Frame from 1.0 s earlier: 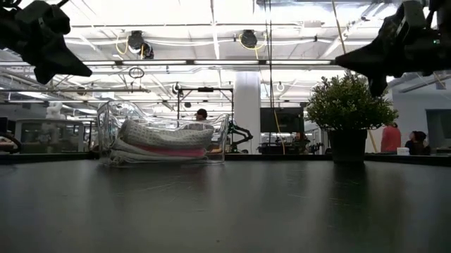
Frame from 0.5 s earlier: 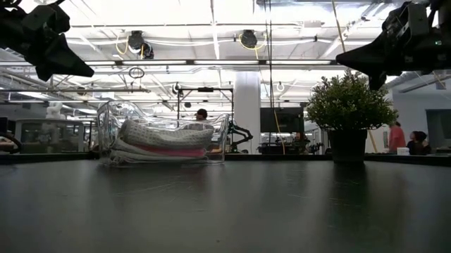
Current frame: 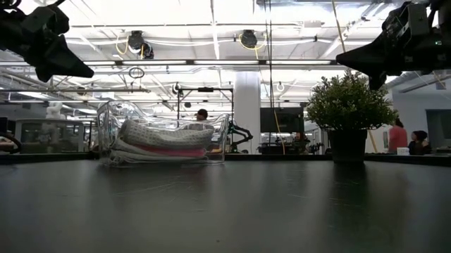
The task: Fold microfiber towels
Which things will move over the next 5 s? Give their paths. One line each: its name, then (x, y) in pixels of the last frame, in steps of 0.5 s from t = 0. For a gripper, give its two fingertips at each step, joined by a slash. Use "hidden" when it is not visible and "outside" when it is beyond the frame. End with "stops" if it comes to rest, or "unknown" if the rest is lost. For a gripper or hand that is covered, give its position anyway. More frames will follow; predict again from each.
left gripper: (93, 74)/(44, 81) (104, 86)/(54, 106) (105, 81)/(55, 104) (105, 82)/(54, 105) (98, 78)/(54, 104) (96, 77)/(54, 103) stops
right gripper: (337, 59)/(374, 89) (343, 41)/(377, 79) (349, 30)/(379, 74) (349, 31)/(380, 75) (349, 32)/(381, 75) (350, 27)/(381, 73) (352, 22)/(381, 69) stops

